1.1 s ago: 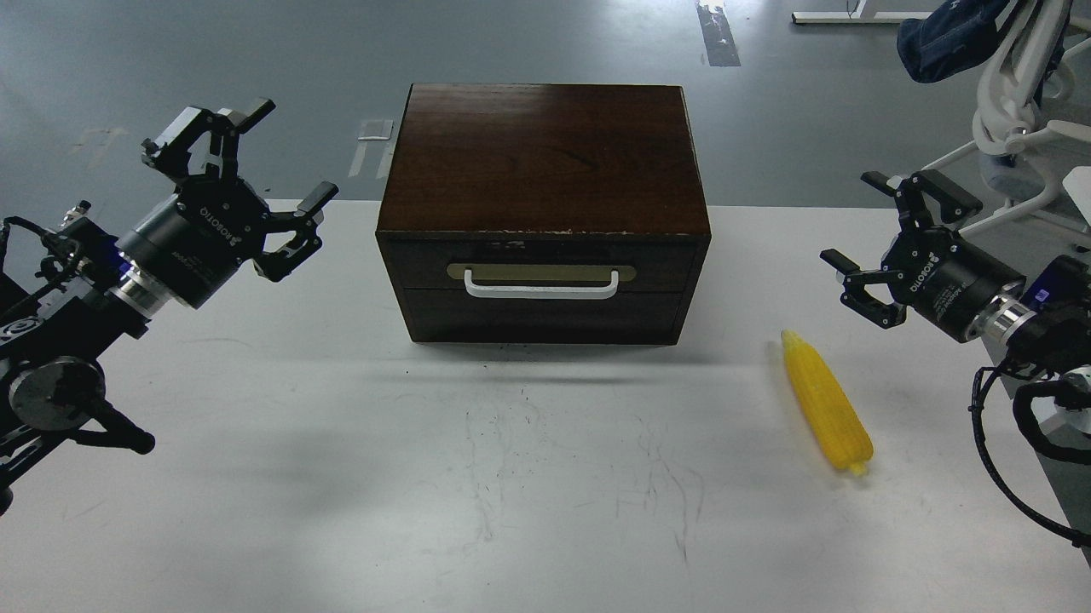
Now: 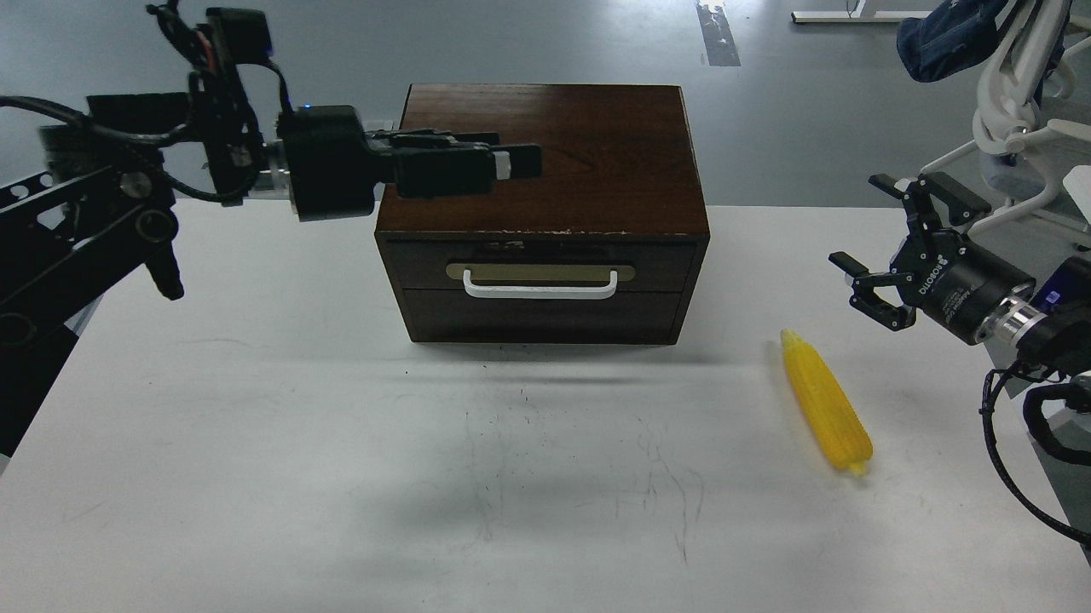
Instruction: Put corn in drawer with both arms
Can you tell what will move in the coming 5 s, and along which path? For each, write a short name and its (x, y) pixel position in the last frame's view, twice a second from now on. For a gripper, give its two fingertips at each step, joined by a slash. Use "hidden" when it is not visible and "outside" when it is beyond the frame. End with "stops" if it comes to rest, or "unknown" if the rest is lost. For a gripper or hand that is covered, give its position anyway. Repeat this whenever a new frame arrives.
wooden drawer with white handle: (542, 266) (542, 266) (542, 266) (542, 266) (542, 269) (542, 287) (542, 300) stops
robot's left gripper: (544, 156)/(508, 142) (594, 333)/(571, 259) (571, 350)/(553, 279) (558, 354)/(540, 284) (557, 369)/(540, 299) (570, 411)/(560, 335) (571, 442)/(567, 361) (577, 427)/(575, 344) (621, 190)/(581, 166) outside/(431, 66) outside/(422, 77)
robot's right gripper: (875, 179)/(836, 250) (902, 180)/(862, 251) (904, 180)/(864, 252) (903, 185)/(863, 256) (902, 186)/(862, 257) (903, 189)/(863, 260) (902, 189)/(863, 260) (902, 188)/(862, 260) (868, 272)/(879, 326) (843, 356)/(889, 364) (809, 403)/(835, 403)

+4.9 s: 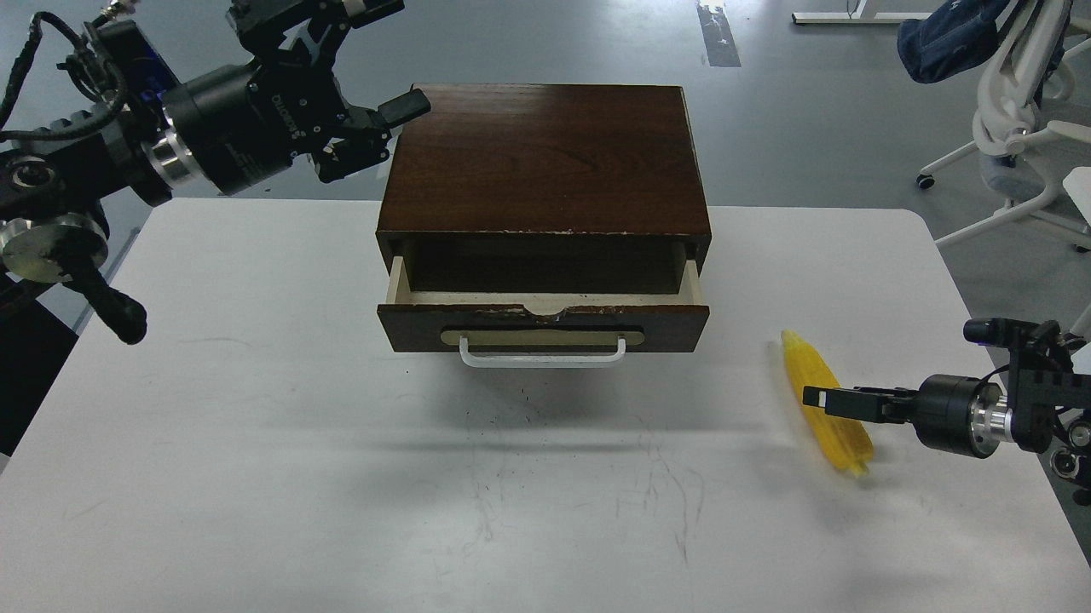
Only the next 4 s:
yellow corn cob: (827, 404) (830, 395) (807, 187) (678, 217) (548, 249) hidden hidden hidden hidden
robot's left gripper: outside/(419, 81) outside/(427, 76) outside/(426, 75) outside/(417, 55) outside/(414, 54) outside/(415, 54) outside/(409, 60) (344, 5)/(382, 96) (259, 51)/(322, 134)
robot's right gripper: (806, 391)/(850, 394) (827, 402)/(827, 402) (806, 197)/(806, 197) (590, 177)/(590, 176) (550, 273)/(553, 249) (561, 298)/(573, 223) (596, 86)/(652, 67) (841, 85)/(827, 155) (845, 147)/(813, 216)

